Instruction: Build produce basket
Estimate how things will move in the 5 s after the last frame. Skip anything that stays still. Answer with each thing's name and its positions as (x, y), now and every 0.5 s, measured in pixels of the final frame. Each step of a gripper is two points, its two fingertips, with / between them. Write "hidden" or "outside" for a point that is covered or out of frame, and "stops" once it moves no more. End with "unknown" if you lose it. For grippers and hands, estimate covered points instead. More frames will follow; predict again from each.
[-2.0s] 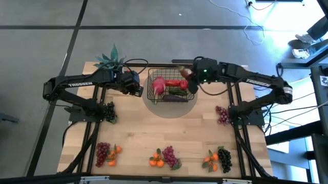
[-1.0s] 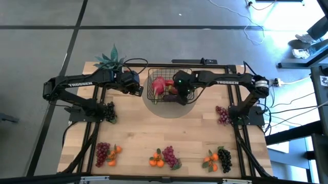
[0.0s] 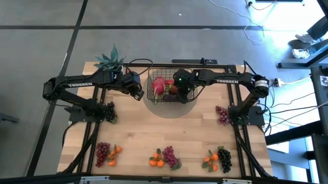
robot's left gripper: (135, 89)/(138, 91) (135, 89)/(138, 91) (136, 93)/(138, 95) (130, 103)/(132, 105) (130, 118)/(132, 119) (132, 131)/(134, 133) (131, 135)/(132, 138) (130, 138)/(130, 141) stops
robot's right gripper: (178, 93)/(179, 90) (178, 94)/(180, 89) (179, 91)/(181, 85) (180, 97)/(182, 91) (185, 115)/(184, 109) (205, 138)/(202, 132) (212, 158)/(210, 151) (210, 163)/(210, 156) (210, 163)/(210, 156) (211, 161)/(210, 156) (210, 160)/(210, 160)

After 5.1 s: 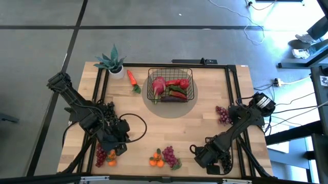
tangerine cluster with leaves: hidden (202, 159) (189, 129) (176, 100) (173, 82) (174, 81) (173, 82) stops
robot's left gripper: (130, 138)/(130, 141) (129, 138)/(130, 141) (131, 135)/(132, 138) (134, 131)/(135, 135) (140, 118)/(141, 121) (142, 107)/(144, 110) (143, 104)/(145, 106) (143, 104)/(145, 106) (136, 95)/(139, 96) (129, 93)/(132, 94) (131, 88)/(133, 89)
robot's right gripper: (210, 160)/(210, 160) (202, 159)/(202, 159) (187, 139)/(187, 139) (180, 103)/(180, 103) (178, 77)/(178, 77) (176, 78)/(176, 78) (175, 80)/(175, 80) (174, 81)/(175, 78) (175, 77)/(176, 74) (177, 89)/(176, 85) (179, 94)/(178, 91)

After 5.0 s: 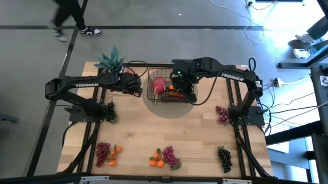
orange carrot with green top: (133, 81) (133, 81) (133, 81) (133, 81) (133, 81) (133, 81) (133, 81) hidden hidden hidden (148, 81)
robot's left gripper: (131, 88)/(133, 89) (132, 87)/(134, 89) (133, 90)/(135, 91) (135, 88)/(137, 90) (134, 90)/(137, 91) (134, 89)/(136, 90) (135, 91)/(135, 91) (132, 93)/(132, 93) (130, 91)/(130, 91) (132, 80)/(132, 80) (143, 80)/(143, 80)
robot's right gripper: (179, 94)/(178, 91) (179, 92)/(178, 88) (178, 88)/(178, 85) (179, 88)/(178, 84) (179, 88)/(178, 84) (177, 87)/(177, 84) (177, 87)/(177, 84) (179, 87)/(179, 84) (182, 85)/(182, 82) stops

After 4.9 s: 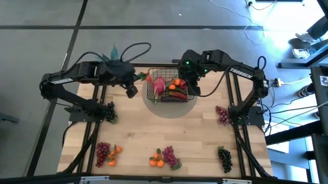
orange carrot with green top: (146, 78) (158, 92) hidden hidden hidden hidden hidden (158, 96) stops
robot's left gripper: (140, 78)/(140, 78) (153, 89)/(153, 89) (153, 96)/(153, 96) (154, 98)/(154, 98) (154, 97)/(154, 97) (154, 97)/(154, 99) (153, 97)/(153, 99) (149, 93)/(150, 95) (141, 87)/(143, 89) (139, 87)/(140, 90) (139, 89)/(140, 92)
robot's right gripper: (183, 86)/(182, 82) (183, 86)/(182, 82) (183, 86)/(182, 82) (183, 86)/(182, 82) (183, 86)/(182, 82) (183, 86)/(182, 82) (183, 86)/(182, 82) (186, 85)/(185, 81) (201, 91)/(201, 87) (216, 104)/(217, 101) (221, 109)/(224, 107)

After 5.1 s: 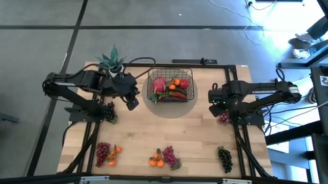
red grape bunch: (223, 115) (223, 115) (223, 115) (223, 115) (223, 115) (221, 111) (216, 102) hidden hidden (182, 74) (175, 77)
robot's right gripper: (222, 110)/(225, 109) (222, 110)/(225, 109) (219, 107)/(222, 106) (219, 107)/(222, 107) (219, 110)/(222, 109) (219, 109)/(219, 108) (212, 101)/(212, 101) (210, 87)/(210, 87) (194, 67)/(194, 67) (181, 75)/(181, 75) (179, 76)/(179, 76)

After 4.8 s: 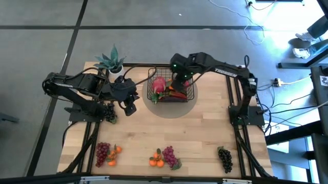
robot's left gripper: (139, 95)/(140, 97) (139, 95)/(140, 97) (138, 95)/(139, 97) (138, 95)/(139, 97) (138, 95)/(139, 97) (133, 94)/(135, 97) (119, 101)/(121, 103) (114, 133)/(116, 134) (111, 150)/(114, 151) (111, 153)/(113, 154) (113, 155)/(115, 156)
robot's right gripper: (178, 79)/(178, 79) (182, 70)/(182, 70) (175, 69)/(175, 69) (173, 71)/(173, 71) (174, 70)/(174, 68) (175, 66)/(176, 63) (176, 65)/(177, 62) (177, 85)/(177, 82) (180, 92)/(179, 89) stops

